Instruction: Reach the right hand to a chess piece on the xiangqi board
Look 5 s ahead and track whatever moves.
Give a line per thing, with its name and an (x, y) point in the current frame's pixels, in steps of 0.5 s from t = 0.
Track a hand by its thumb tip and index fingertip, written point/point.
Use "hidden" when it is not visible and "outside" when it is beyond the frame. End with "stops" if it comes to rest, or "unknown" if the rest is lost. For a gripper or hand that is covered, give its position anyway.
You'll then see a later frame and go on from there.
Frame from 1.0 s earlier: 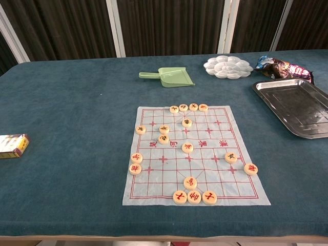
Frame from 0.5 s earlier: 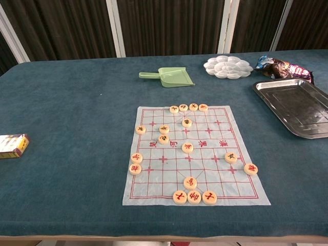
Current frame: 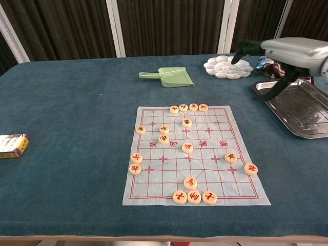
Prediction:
round wooden xiangqi piece with red character: (203, 108) (203, 108) (203, 108) (203, 108) (204, 107) (204, 105) (207, 119) (210, 131) (211, 133) (211, 136) (211, 137)
right robot hand: (254, 98)/(232, 63) (216, 105)/(209, 90) (203, 109)/(200, 99) (204, 112)/(201, 103) (202, 112)/(201, 104) (203, 109)/(200, 101) (208, 124)/(203, 115) (212, 137)/(205, 127) (212, 139)/(206, 130) (214, 139)/(205, 129) (231, 127)/(217, 98)

